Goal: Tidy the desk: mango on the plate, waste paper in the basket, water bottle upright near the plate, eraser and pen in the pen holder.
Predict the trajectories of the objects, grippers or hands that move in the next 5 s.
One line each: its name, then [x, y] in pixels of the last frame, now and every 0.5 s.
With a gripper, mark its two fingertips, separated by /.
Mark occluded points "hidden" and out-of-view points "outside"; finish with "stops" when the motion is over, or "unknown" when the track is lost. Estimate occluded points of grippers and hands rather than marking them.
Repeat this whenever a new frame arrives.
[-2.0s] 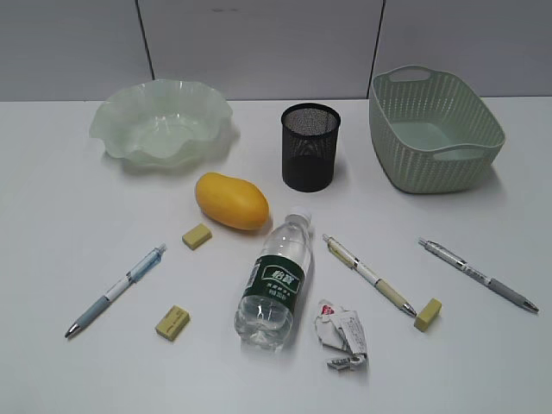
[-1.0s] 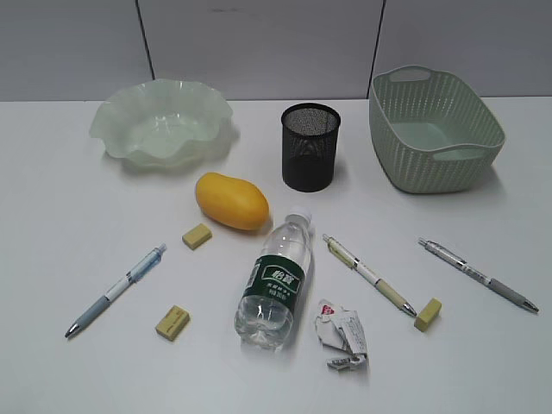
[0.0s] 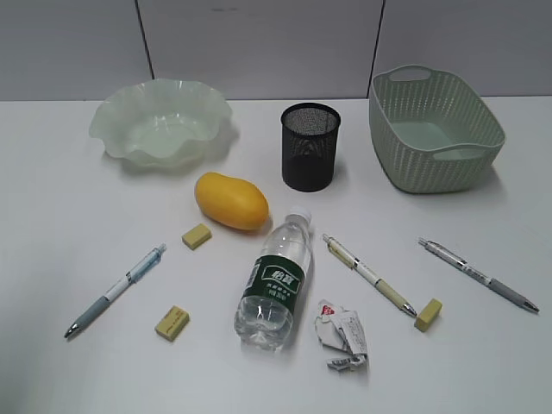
robot's left gripper: outside outside outside outside/[57, 140] [113, 143]/[166, 130] [151, 136]/[195, 143] [188, 108]/[196, 144] [235, 134]/[222, 173] [241, 159]/[225, 196] [246, 163]/[232, 197] [233, 172]/[218, 202]

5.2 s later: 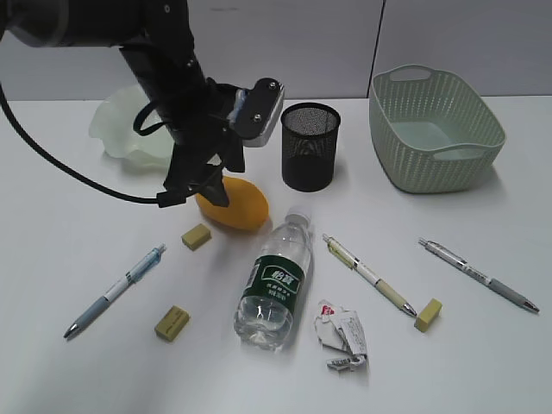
yellow mango: [231, 201] [231, 201] [231, 201] [232, 202] [233, 201] [231, 179] [226, 140] [196, 102] [159, 63] [124, 24] [132, 37]
robot's left gripper: [236, 171]/[222, 200] [234, 154]/[219, 197] [234, 173]/[218, 214] [240, 187]/[225, 226] [240, 193]/[227, 228] [236, 163]/[224, 199] [229, 131]/[228, 166] [193, 95]/[217, 116] [147, 52]/[181, 61] [114, 13]/[154, 9] [118, 24]/[157, 18]

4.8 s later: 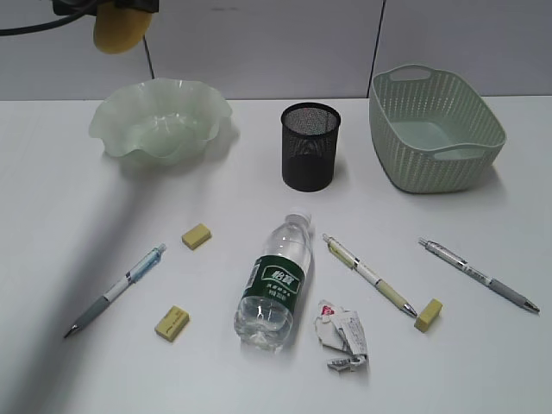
yellow mango: [125, 16] [142, 69] [149, 100] [167, 121] [171, 119] stops
robot's left gripper: [113, 8]/[153, 4] [131, 71]/[167, 66] [137, 99]/[172, 95] [149, 112]/[186, 108] [148, 97]/[187, 94] [75, 83]/[122, 81] outside/[43, 96] outside outside outside outside

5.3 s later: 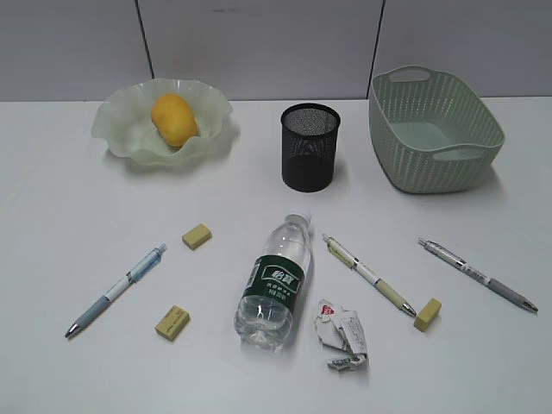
crumpled waste paper: [342, 336] [342, 336] [342, 336] [342, 336] [342, 336] [342, 336] [342, 336] [342, 336] [342, 338] [349, 342] [363, 287]
robot's right gripper: outside outside outside outside outside [523, 276]/outside [381, 294]/[434, 291] [333, 334]/[380, 324] [328, 334]/[371, 323] [355, 333]/[358, 332] [364, 316]/[365, 316]

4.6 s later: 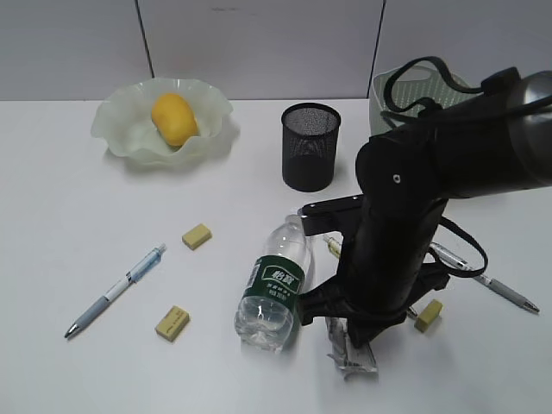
crumpled waste paper: [350, 342] [366, 273] [409, 162] [453, 65] [444, 62] [436, 60] [409, 109] [404, 129] stops
robot's right gripper: [358, 336]/[360, 336] [365, 297]/[366, 297] [412, 151]/[413, 150] [487, 54]/[488, 54] [444, 59]/[446, 59] [444, 56]/[445, 56] [425, 66]/[466, 59] [434, 70]/[480, 62] [460, 36]/[503, 33] [541, 124]/outside outside

